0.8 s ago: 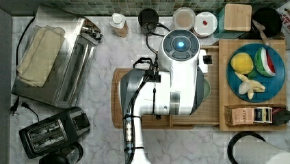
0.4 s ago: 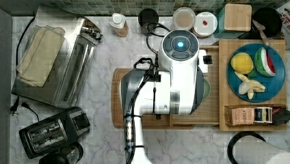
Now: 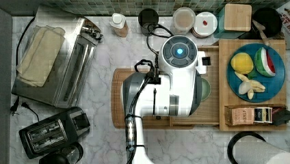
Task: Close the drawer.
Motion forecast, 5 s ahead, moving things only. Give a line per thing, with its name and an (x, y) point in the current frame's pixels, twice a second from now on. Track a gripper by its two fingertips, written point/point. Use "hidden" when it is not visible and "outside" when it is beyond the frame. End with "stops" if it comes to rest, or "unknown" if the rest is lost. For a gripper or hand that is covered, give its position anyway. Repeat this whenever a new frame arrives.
wooden drawer with black handle: (195, 85) (195, 85) (195, 85) (195, 85) (195, 85) (195, 85) (195, 85) (196, 85) (202, 85) (208, 85) (221, 85)
small green bowl: (198, 89) (198, 89) (198, 89) (198, 89) (198, 89) (198, 89) (198, 89) (199, 89) (204, 89) (210, 89) (223, 89)
gripper: (172, 76)/(169, 73) (161, 77)/(158, 75) (136, 81)/(132, 80) (129, 82)/(125, 82) (136, 82)/(132, 83) (141, 92)/(138, 92) (148, 93)/(145, 93) (148, 87)/(145, 88) (157, 88)/(154, 88) (166, 87)/(163, 88) (180, 87)/(177, 87)

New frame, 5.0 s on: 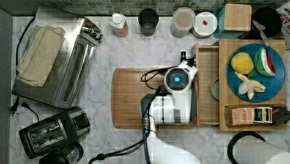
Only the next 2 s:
wooden drawer with black handle: (221, 85) (234, 85) (242, 85) stops
gripper: (180, 87)/(177, 87) (200, 88)/(197, 88) (204, 88)/(200, 88) stops

